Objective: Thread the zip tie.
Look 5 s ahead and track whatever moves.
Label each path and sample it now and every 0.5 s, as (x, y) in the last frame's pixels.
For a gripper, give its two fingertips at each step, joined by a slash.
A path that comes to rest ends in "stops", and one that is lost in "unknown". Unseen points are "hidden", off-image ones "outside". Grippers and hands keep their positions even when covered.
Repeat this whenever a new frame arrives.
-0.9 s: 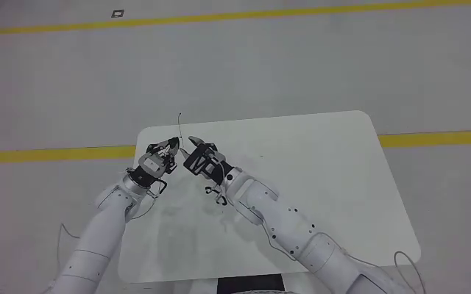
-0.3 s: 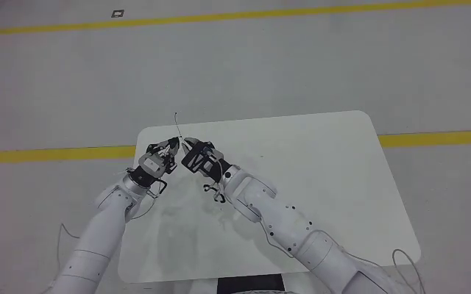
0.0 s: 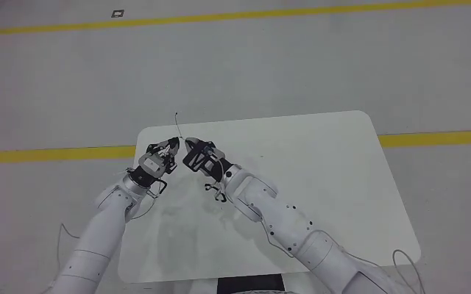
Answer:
thin black zip tie: (180, 130) (183, 137) (188, 137) (193, 137) (195, 137) (188, 145) (189, 143) (188, 145) (186, 146) (185, 147) (188, 149)
robot's right gripper: (186, 141)/(186, 140) (195, 138)/(195, 138) (202, 138)/(202, 137) (206, 136)/(207, 136) (210, 137)/(211, 137) (198, 148)/(203, 143) (190, 156)/(204, 138) (192, 159)/(210, 139) (183, 156)/(198, 138) (182, 153)/(196, 137) (191, 163)/(205, 146)

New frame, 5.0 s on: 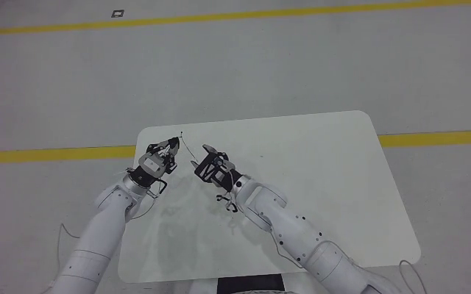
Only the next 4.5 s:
thin black zip tie: (188, 149) (188, 148) (187, 148) (188, 145) (192, 145) (198, 145) stops
thin black zip tie: (169, 143) (169, 143) (169, 143) (169, 143) (170, 142) (173, 140) (176, 138) (178, 137) stops
robot's right gripper: (191, 163)/(205, 146) (180, 162)/(195, 143) (181, 154)/(193, 138) (187, 144)/(188, 143) (192, 144)/(192, 144) (197, 145)/(197, 145) (202, 144)/(202, 144) (207, 146)/(208, 145) (219, 159)/(250, 132) (223, 158)/(258, 130)

